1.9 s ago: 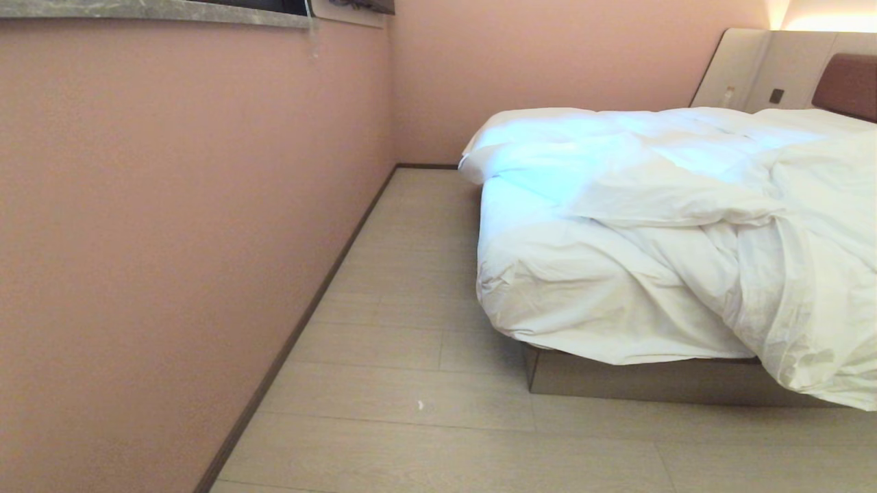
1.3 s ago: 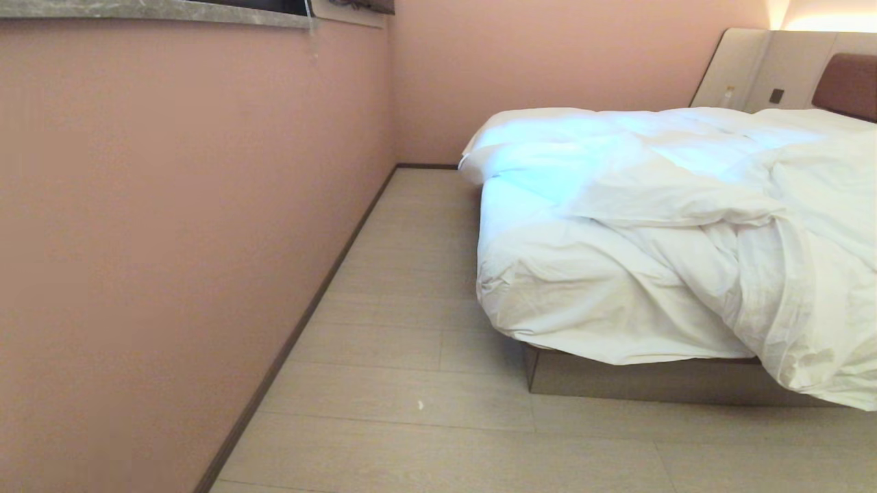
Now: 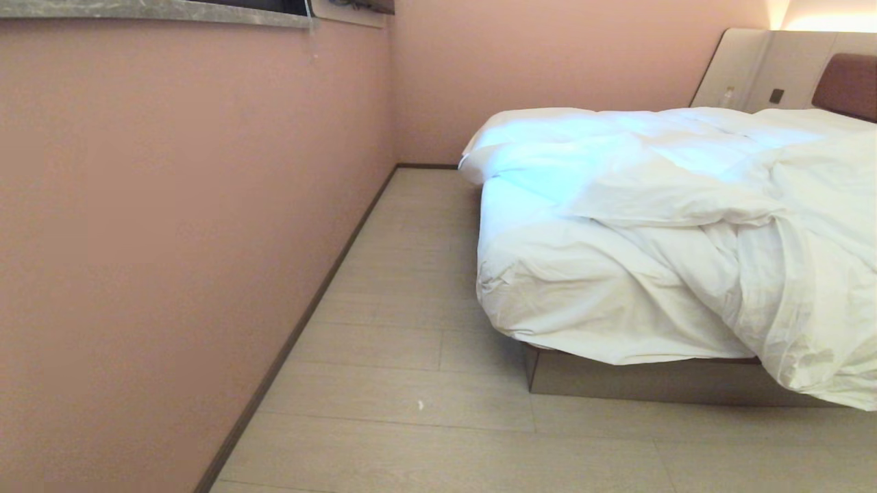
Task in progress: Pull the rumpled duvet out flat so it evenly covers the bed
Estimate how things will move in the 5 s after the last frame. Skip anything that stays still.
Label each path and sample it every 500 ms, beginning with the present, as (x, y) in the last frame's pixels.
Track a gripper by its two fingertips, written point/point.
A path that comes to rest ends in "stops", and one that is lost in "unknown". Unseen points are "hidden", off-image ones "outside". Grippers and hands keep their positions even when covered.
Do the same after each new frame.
white duvet: (706, 208) (706, 208) (712, 215) (715, 223) (717, 227) (715, 229) (706, 235) (692, 243) (679, 251) (666, 258) (659, 261)

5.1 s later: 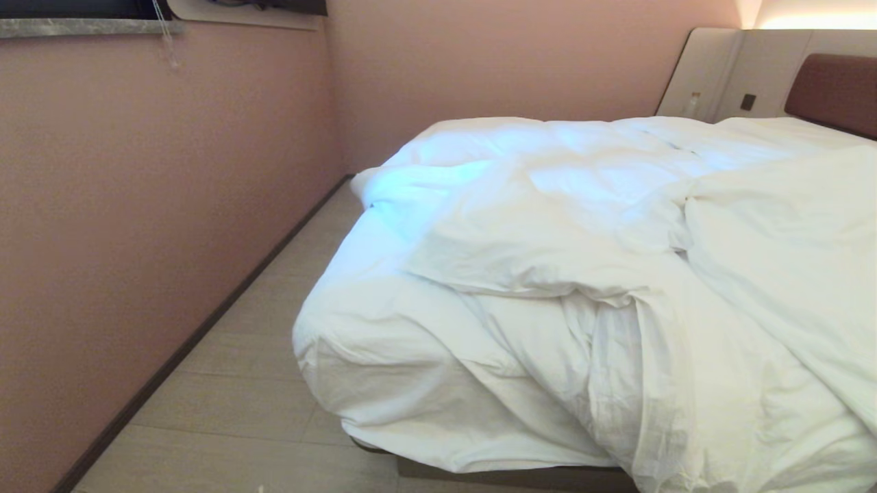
robot's left gripper: outside outside outside outside outside (65, 470)/(66, 471) (273, 299)/(274, 298) (368, 278)/(369, 277) (390, 285)/(391, 284) (397, 289)/(398, 288) (401, 285)/(402, 284)

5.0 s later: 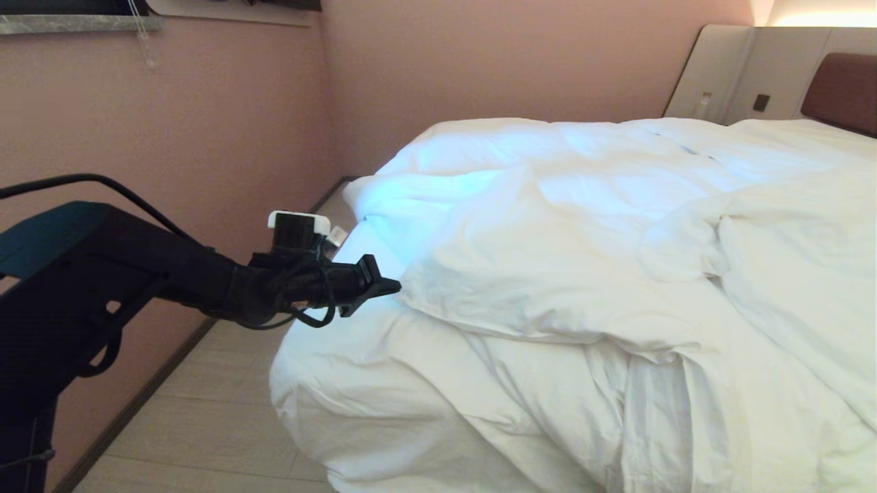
robot's left gripper: (401, 285)/(402, 284) (405, 285)/(406, 284) (396, 292)/(414, 274) (394, 290)/(420, 266) (385, 288)/(415, 263) (380, 288)/(413, 265) (405, 282)/(436, 256) (414, 266)/(442, 233) (417, 276)/(445, 243) (420, 291)/(449, 260) (427, 284)/(456, 253)

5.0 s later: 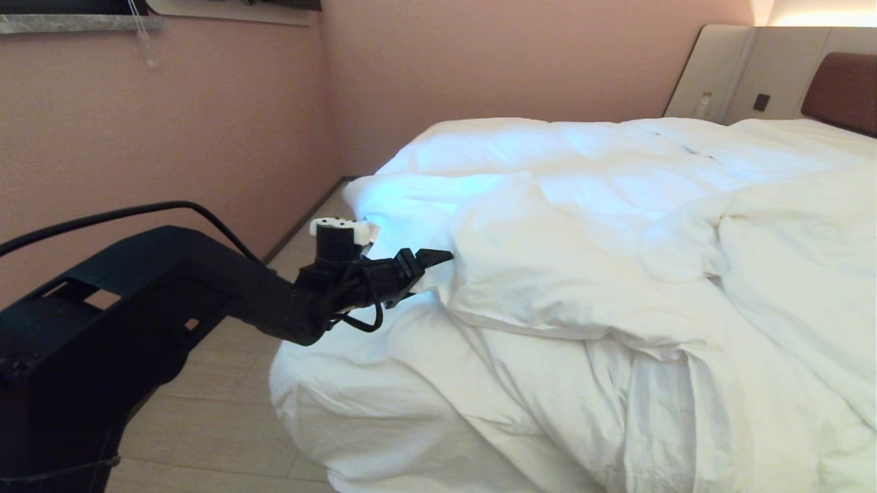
white duvet: (651, 271) (651, 271) (651, 271) (651, 271) (649, 272) (638, 275) (606, 292) (586, 301) (569, 308) (551, 315) (541, 318)
robot's left gripper: (427, 284)/(456, 253) (441, 284)/(471, 254) (448, 280)/(464, 264) (453, 274)/(454, 272) (431, 276)/(432, 274) (359, 252)/(361, 251) (262, 269)/(263, 267) (214, 304)/(216, 302) (179, 358)/(181, 357) (134, 407)/(136, 405) (85, 457)/(88, 455)

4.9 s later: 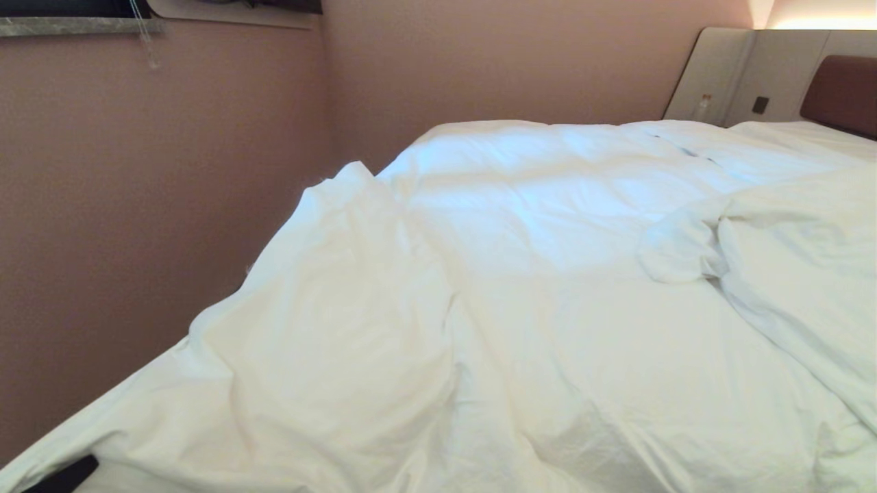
white duvet: (541, 318) (541, 322) (540, 323) (538, 324) (534, 325) (531, 325) (530, 325) (530, 325) (530, 325) (527, 324) (521, 320)
robot's left gripper: (91, 455)/(94, 453) (42, 483)/(45, 481) outside outside outside outside stops

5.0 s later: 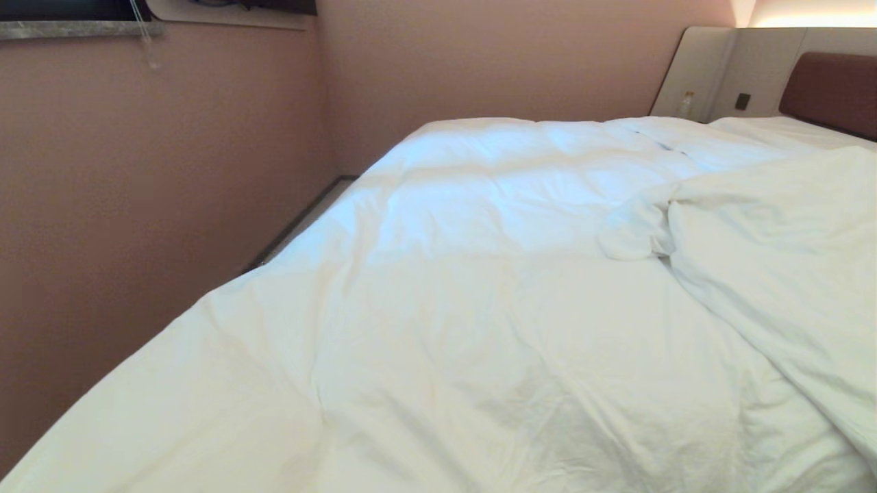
white duvet: (521, 320) (521, 320) (527, 323) (532, 323) (536, 323) (540, 323) (545, 322) (548, 322) (555, 319) stops

